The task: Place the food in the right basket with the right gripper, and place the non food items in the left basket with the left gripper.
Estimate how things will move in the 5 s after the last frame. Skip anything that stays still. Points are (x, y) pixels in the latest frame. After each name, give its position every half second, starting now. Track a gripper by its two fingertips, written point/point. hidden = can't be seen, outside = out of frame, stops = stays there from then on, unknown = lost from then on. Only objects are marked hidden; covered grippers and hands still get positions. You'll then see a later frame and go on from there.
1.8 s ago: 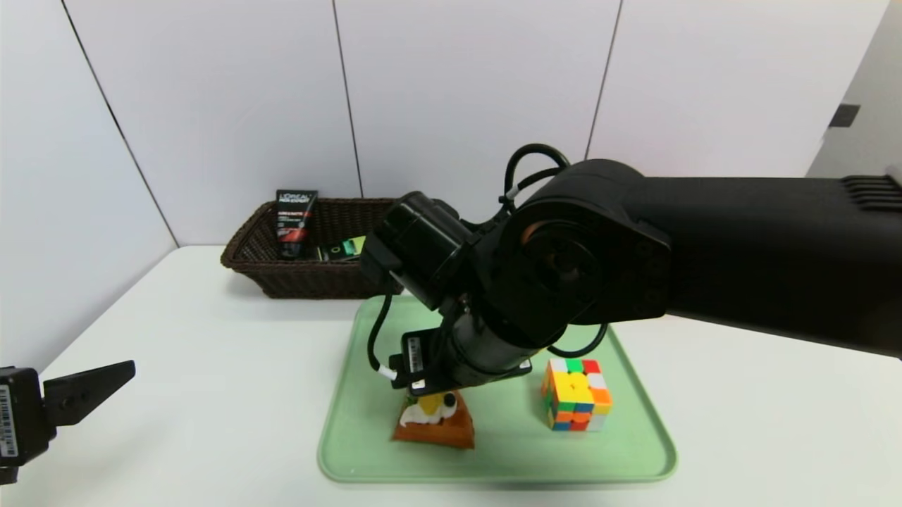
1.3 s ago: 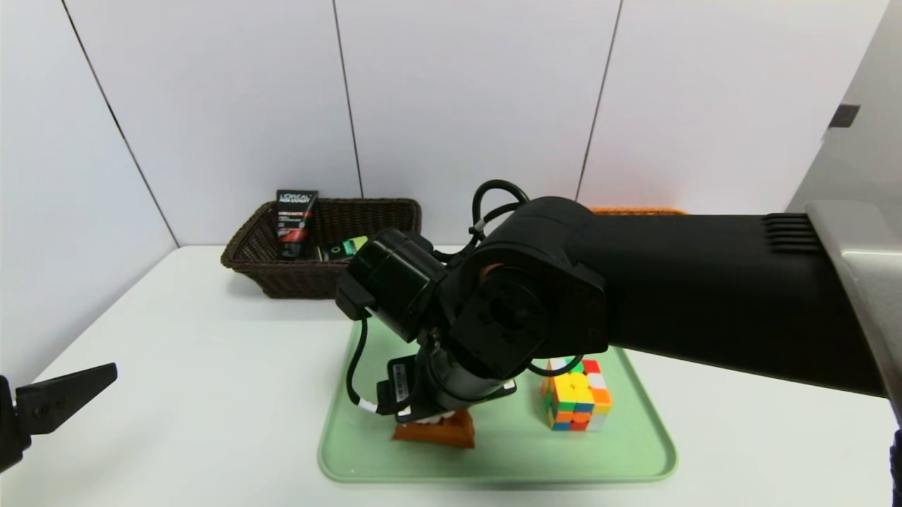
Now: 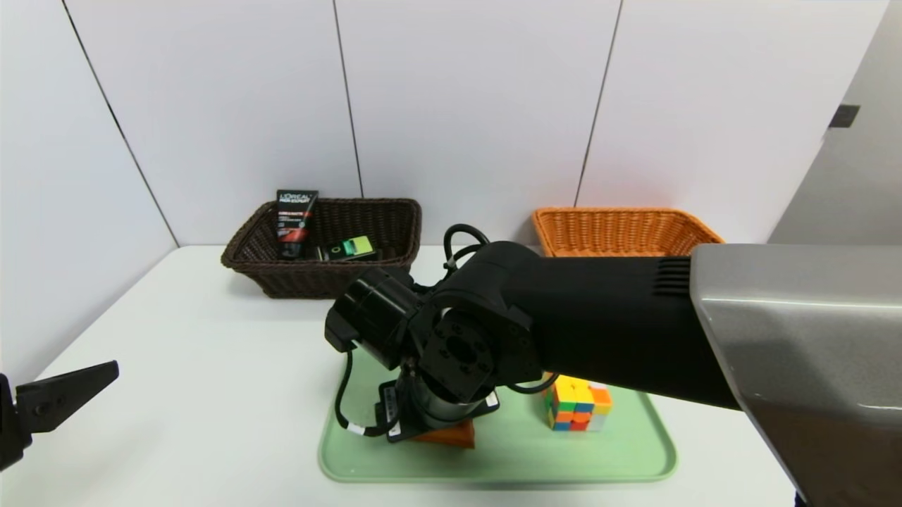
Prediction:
toy pizza slice: (434, 418) (439, 415) (444, 406) (448, 398) (471, 357) (510, 284) (557, 194) (603, 190) (615, 217) (620, 234) (614, 243)
left gripper: (118, 369)/(113, 362) (118, 369)/(113, 362) (118, 369)/(113, 362) (118, 369)/(113, 362) (119, 371)/(114, 364) (123, 378)/(117, 371) (130, 389)/(124, 382) stops
right gripper: (393, 413)/(462, 400) (411, 409)/(457, 401) (417, 401)/(464, 392) (420, 394)/(467, 385) (443, 351)/(489, 346) (483, 275)/(527, 275) (533, 183)/(571, 187) (583, 181)/(617, 186) (595, 210)/(629, 214) (601, 227)/(634, 230) (596, 234)/(628, 239)

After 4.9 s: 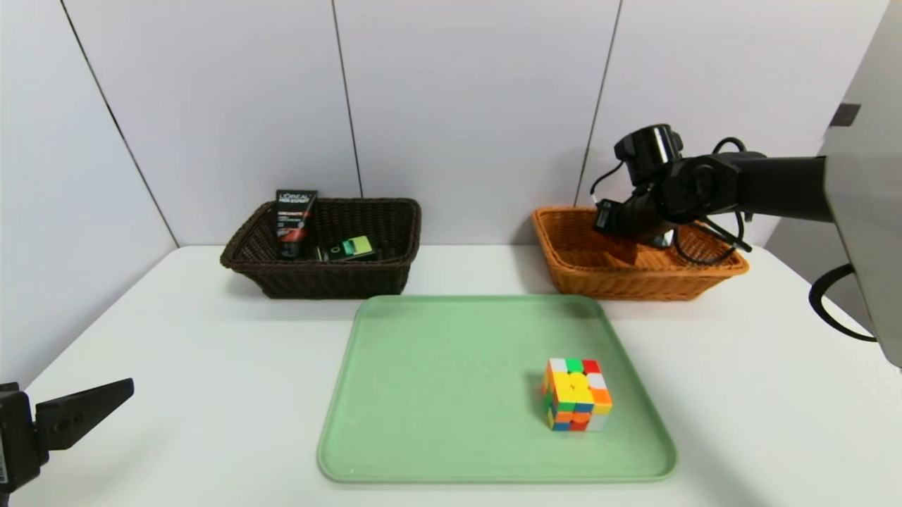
left gripper: (134, 386)/(128, 379) (134, 387)/(128, 380) (135, 387)/(129, 380) (137, 384)/(131, 377) (140, 367)/(134, 360) (163, 323)/(158, 316) (274, 352)/(235, 314) (420, 342)/(358, 301) (515, 285)/(447, 269) (552, 304)/(486, 280) (540, 383)/(497, 321)
right gripper: (596, 234)/(629, 238) (592, 239)/(625, 243) (589, 239)/(622, 245) (584, 234)/(625, 242) (592, 206)/(635, 214) (629, 157)/(661, 159) (676, 113)/(694, 110) (721, 92)/(730, 87) (721, 89)/(730, 83) (710, 86)/(719, 81) (711, 84)/(720, 78)

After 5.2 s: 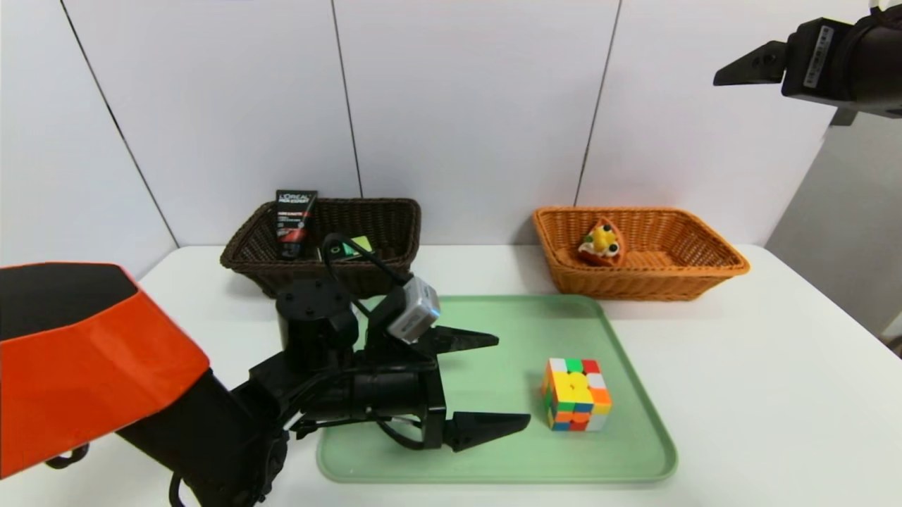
multicoloured puzzle cube: (576, 394) (576, 394) (576, 394) (576, 394) (576, 394) (576, 394) (578, 387) (579, 380) (576, 308) (485, 180) (367, 183)
left gripper: (531, 420)/(499, 339) (542, 414)/(514, 340) (560, 419)/(531, 346) (572, 415)/(542, 341) (590, 425)/(559, 350) (608, 429)/(575, 353) (609, 416)/(580, 351) (610, 401)/(584, 347) (608, 318)/(581, 283) (513, 175)/(490, 166) (396, 174)/(377, 170)
right gripper: (713, 83)/(722, 77) (721, 107)/(730, 102) (746, 163)/(755, 158) (751, 163)/(760, 158) (755, 164)/(764, 158) (755, 165)/(764, 159) (752, 168)/(760, 162) (748, 171)/(757, 165) (744, 175)/(752, 169) (733, 186)/(741, 181) (728, 191)/(736, 185)

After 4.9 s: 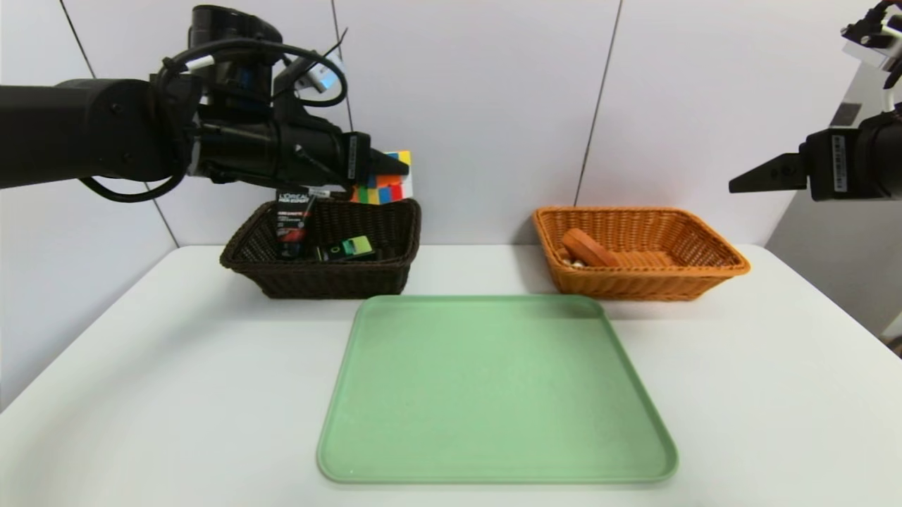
multicoloured puzzle cube: (381, 177) (334, 197) (339, 217) (341, 229) (339, 235) stops
left gripper: (410, 169)/(390, 165) (362, 187)/(345, 184) (365, 209)/(348, 204) (366, 219)/(351, 215) (365, 225)/(349, 219) (366, 222)/(345, 211) (351, 189)/(333, 180) (264, 154)/(252, 149) (163, 193)/(152, 187) outside outside
right gripper: (729, 190)/(737, 184) (726, 191)/(734, 186) (725, 190)/(733, 184) (728, 190)/(736, 184) (729, 188)/(737, 183) (731, 187)/(740, 181) (735, 192)/(743, 186) (740, 221)/(747, 214) (747, 249)/(753, 241) outside outside

